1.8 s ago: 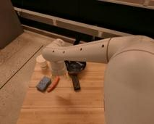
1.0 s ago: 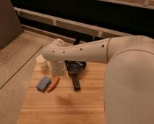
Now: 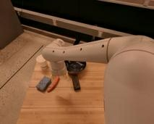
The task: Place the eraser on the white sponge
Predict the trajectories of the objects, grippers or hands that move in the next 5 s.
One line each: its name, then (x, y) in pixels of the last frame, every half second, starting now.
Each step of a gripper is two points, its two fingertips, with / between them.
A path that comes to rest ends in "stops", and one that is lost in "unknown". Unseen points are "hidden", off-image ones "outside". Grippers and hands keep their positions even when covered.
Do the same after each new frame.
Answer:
robot's right gripper: (53, 82)/(68, 80) (53, 82)/(68, 80) (53, 79)/(68, 77) (48, 75)/(62, 71) (43, 72)/(57, 70) (44, 73)/(58, 71) (50, 76)/(64, 74) (58, 81)/(73, 82) (68, 84)/(83, 86) (73, 80)/(87, 81) (70, 79)/(83, 79)

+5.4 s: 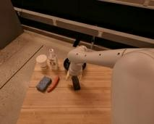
black rectangular eraser: (76, 83) (75, 83) (73, 82) (70, 81) (65, 74) (56, 69) (46, 71) (38, 74) (39, 78) (44, 81) (44, 80)
robot's right gripper: (67, 81)/(80, 80) (66, 86)/(78, 84) (70, 84)/(74, 83) (70, 83)/(71, 82) (66, 74)/(67, 73) (56, 66)/(57, 65) (44, 68)/(45, 68) (38, 73)/(40, 72) (38, 77)/(39, 77) (44, 81)/(45, 80) (47, 80)/(48, 80)

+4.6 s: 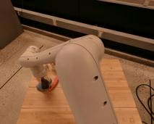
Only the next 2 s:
robot's right gripper: (45, 81)/(46, 81) (46, 79)/(47, 79) (44, 79)/(45, 79) (43, 81)/(47, 79) (38, 82)/(51, 78)

